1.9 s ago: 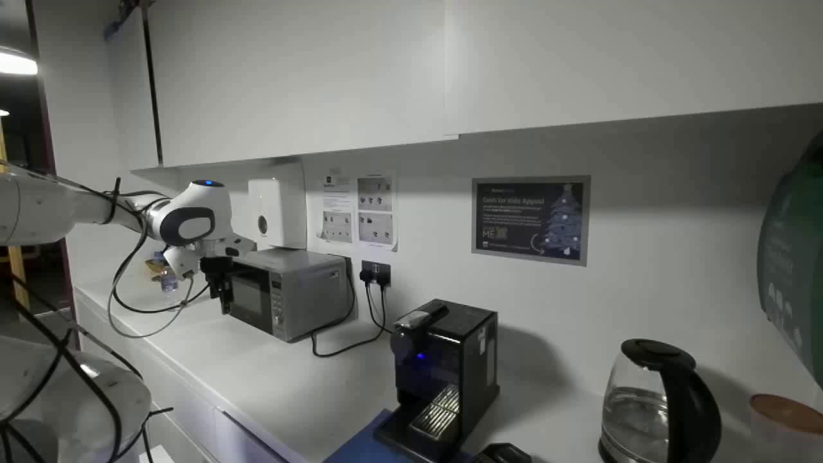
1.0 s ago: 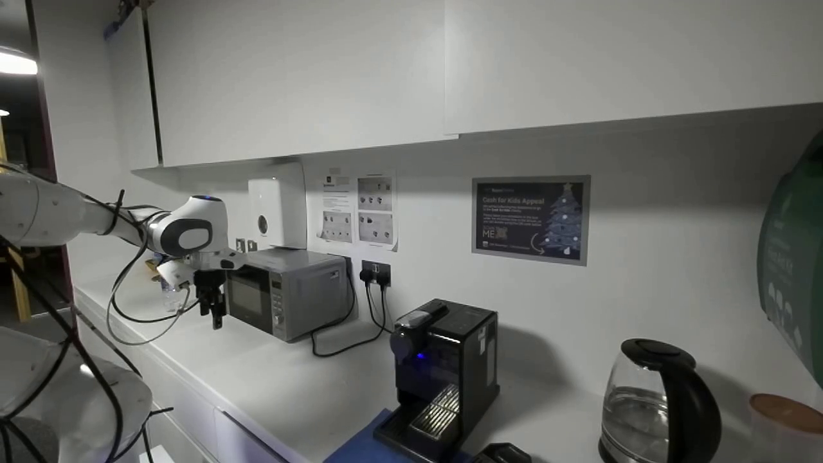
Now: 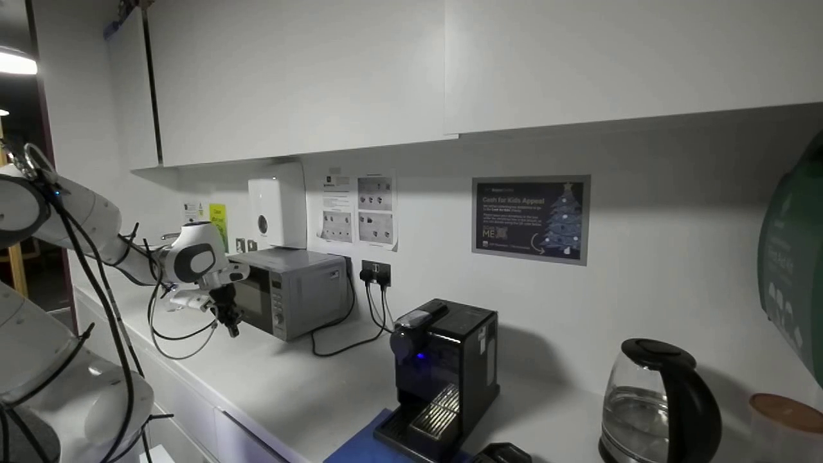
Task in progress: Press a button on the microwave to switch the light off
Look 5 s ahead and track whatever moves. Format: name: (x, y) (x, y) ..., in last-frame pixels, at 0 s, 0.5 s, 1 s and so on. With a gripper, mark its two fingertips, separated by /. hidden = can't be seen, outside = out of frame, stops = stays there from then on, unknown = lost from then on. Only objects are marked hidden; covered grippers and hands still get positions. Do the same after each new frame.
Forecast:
gripper: (236, 336)/(236, 336) (250, 328)/(249, 328) (255, 314)/(255, 314) (255, 313)/(255, 313) (255, 313)/(255, 313) (260, 312)/(260, 312) (260, 311)/(260, 311) (262, 314)/(262, 314) (266, 313)/(265, 313) stops

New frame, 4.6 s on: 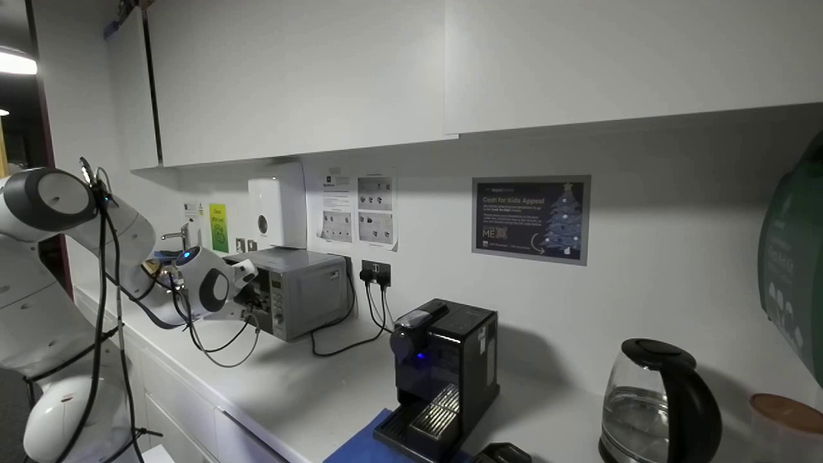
gripper: (268, 311)/(267, 311) (269, 310)/(269, 310) (271, 309)/(271, 309) (272, 308)/(272, 308) (272, 307)/(272, 307) (271, 308)/(271, 308) (270, 310)/(270, 310) (245, 323)/(244, 323) (210, 320)/(210, 320) (197, 306)/(196, 306) (192, 297)/(192, 297)

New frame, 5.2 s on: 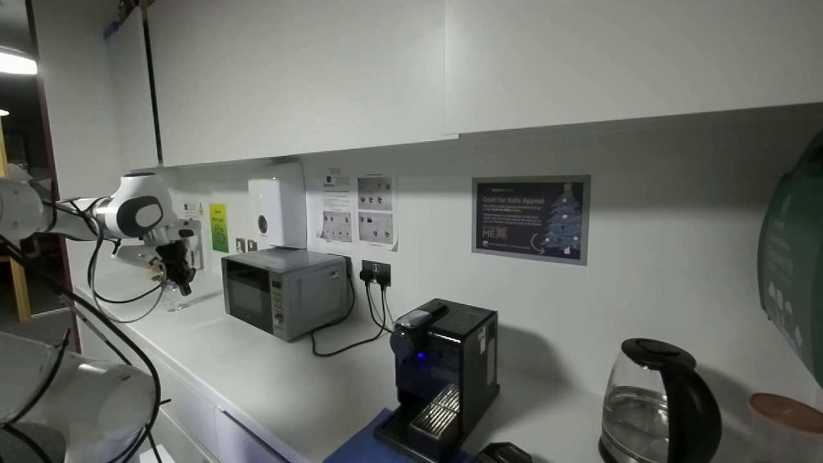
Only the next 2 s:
gripper: (189, 294)/(188, 294) (185, 289)/(185, 289) (190, 289)/(187, 288) (201, 288)/(187, 284) (208, 287)/(190, 282)

